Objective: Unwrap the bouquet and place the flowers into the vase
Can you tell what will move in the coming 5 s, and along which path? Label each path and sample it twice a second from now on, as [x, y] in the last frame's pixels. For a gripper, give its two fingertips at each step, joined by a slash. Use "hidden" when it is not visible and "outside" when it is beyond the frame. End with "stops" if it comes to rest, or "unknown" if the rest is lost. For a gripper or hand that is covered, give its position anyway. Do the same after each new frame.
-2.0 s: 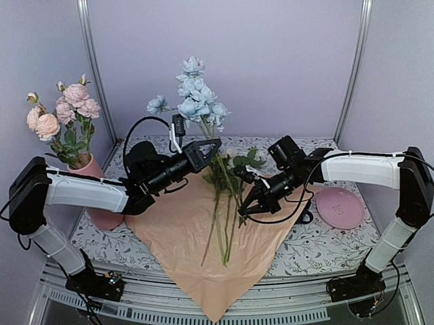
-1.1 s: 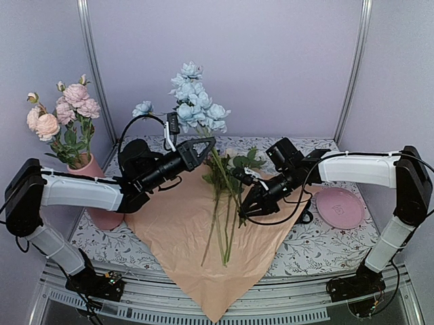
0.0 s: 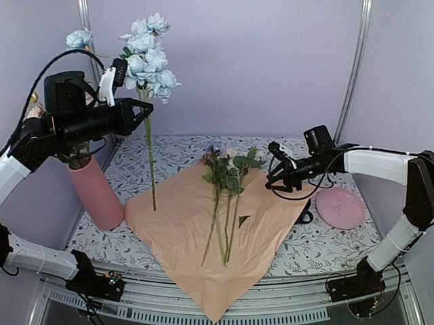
light blue flower stem: [144, 88] [94, 61] [70, 50] [60, 48] [68, 62] [76, 88] [76, 106] [75, 112] [72, 117] [71, 123] [71, 130]
robot's left gripper: [151, 108]/[151, 108] [103, 84]/[104, 84] [76, 70]/[77, 70] [60, 58]/[61, 58] [70, 67]/[71, 66] [81, 105]/[81, 105] [81, 125]/[82, 125] [76, 133]/[77, 133] [67, 135]/[81, 134] [73, 131]/[74, 131] [75, 152]/[76, 152]

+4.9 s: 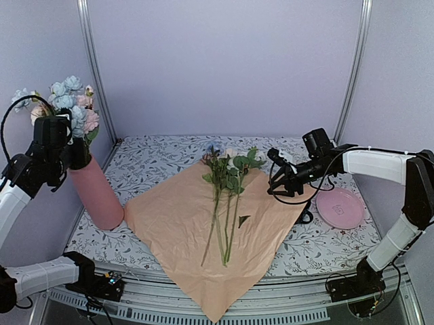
light blue flower stem: [71, 127] [71, 134] [72, 134] [73, 136] [73, 139] stops
robot's left gripper: [75, 146]/[75, 146] [76, 158]/[77, 158] [77, 165]/[87, 162] [87, 174]/[91, 173] [151, 157]/[156, 158] [191, 157]/[199, 160] [214, 171]/[220, 173] [224, 189]/[232, 191] [211, 213]/[218, 215] [212, 217]/[218, 218] [212, 222]/[216, 222]
robot's right gripper: [268, 192]/[270, 184] [268, 194]/[269, 186] [268, 194]/[269, 186] [268, 195]/[269, 187] [266, 197]/[268, 189] [263, 182]/[265, 175] [263, 180]/[266, 175] [262, 186]/[265, 182] stops

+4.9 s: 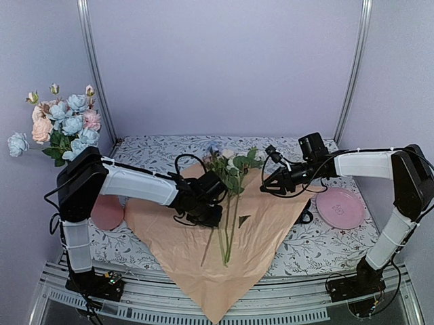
mauve and cream rose stem: [216, 192] [216, 192] [217, 184] [239, 122] [246, 101] [242, 103] [239, 102] [235, 103] [228, 112] [222, 118] [221, 117]
robot's left gripper: [212, 222]/[215, 223] [213, 221]/[216, 222] [215, 207]/[216, 207] [246, 157]/[246, 157] [254, 135]/[254, 135] [251, 137]/[251, 137] [249, 135]/[250, 135] [241, 135]/[246, 134] [233, 127]/[238, 125] [228, 117]/[230, 115] [231, 117]/[231, 117]
robot's right gripper: [261, 189]/[264, 184] [261, 191]/[263, 186] [260, 188]/[263, 184] [256, 173]/[256, 171] [253, 173]/[250, 172] [262, 163]/[257, 162] [248, 173]/[246, 171] [245, 177]/[245, 177] [242, 187]/[242, 187] [241, 192]/[241, 192] [240, 194]/[240, 194]

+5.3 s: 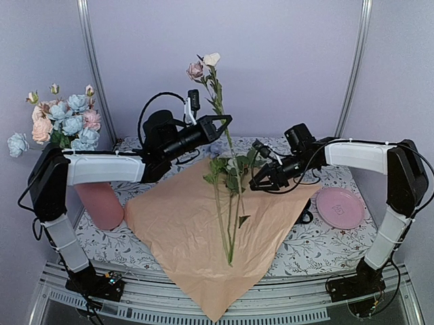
mauve and cream rose stem: [220, 117] [202, 85] [155, 60] [121, 61] [88, 63] [56, 61] [52, 56] [61, 59] [63, 56] [66, 57] [66, 85]
robot's left gripper: [229, 117]/[229, 117] [208, 92]/[208, 92] [162, 65]/[162, 64] [133, 71]/[133, 71] [81, 78]/[82, 78] [61, 73]/[61, 73] [62, 47]/[62, 47] [65, 65]/[65, 65] [68, 66]/[68, 65] [71, 61]/[71, 61] [72, 97]/[73, 97]
robot's right gripper: [252, 187]/[252, 184] [275, 175]/[276, 172] [277, 170]/[277, 166] [277, 171]/[278, 166] [276, 176]/[277, 172] [276, 177]/[277, 173] stops

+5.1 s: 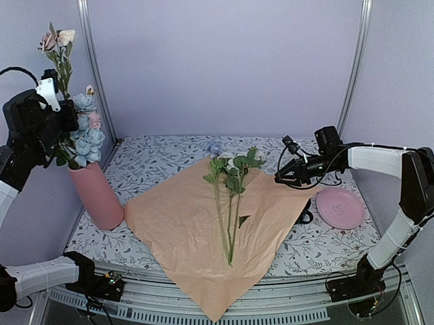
mauve and cream rose stem: [66, 93] [53, 89] [60, 110] [66, 132] [66, 142] [67, 150] [67, 152] [68, 155] stops
robot's left gripper: [72, 103]/[72, 103] [56, 95]/[66, 92] [65, 115]/[65, 115] [71, 140]/[71, 140] [72, 153]/[76, 152] [75, 158]/[79, 157] [91, 166]/[96, 164] [128, 170]/[132, 170] [170, 169]/[176, 172] [219, 178]/[225, 182] [243, 180]/[249, 181]

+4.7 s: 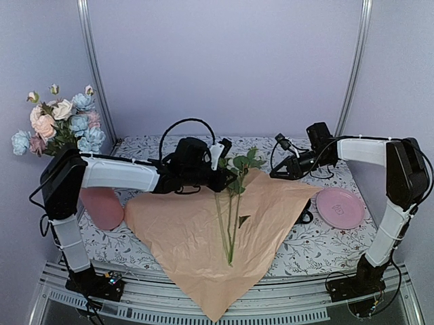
leafy white rose stem with bud: [241, 187] [241, 187] [246, 182] [250, 177] [256, 120] [253, 102] [251, 106] [240, 110] [200, 89] [159, 68] [121, 49]
robot's left gripper: [231, 175]/[236, 178] [240, 186]/[245, 187] [239, 199]/[244, 199] [247, 190]/[248, 190] [258, 129]/[258, 129] [254, 127]/[257, 126] [241, 111]/[246, 109] [243, 111]/[244, 111] [228, 69]/[228, 69] [181, 37]/[182, 37] [124, 34]/[126, 34]
robot's right gripper: [271, 176]/[273, 173] [271, 179]/[273, 176] [271, 181]/[273, 179] [272, 175]/[274, 172] [256, 170]/[256, 166] [251, 170]/[251, 169] [250, 183]/[250, 183] [250, 188]/[250, 185] [276, 176]/[276, 172] stops

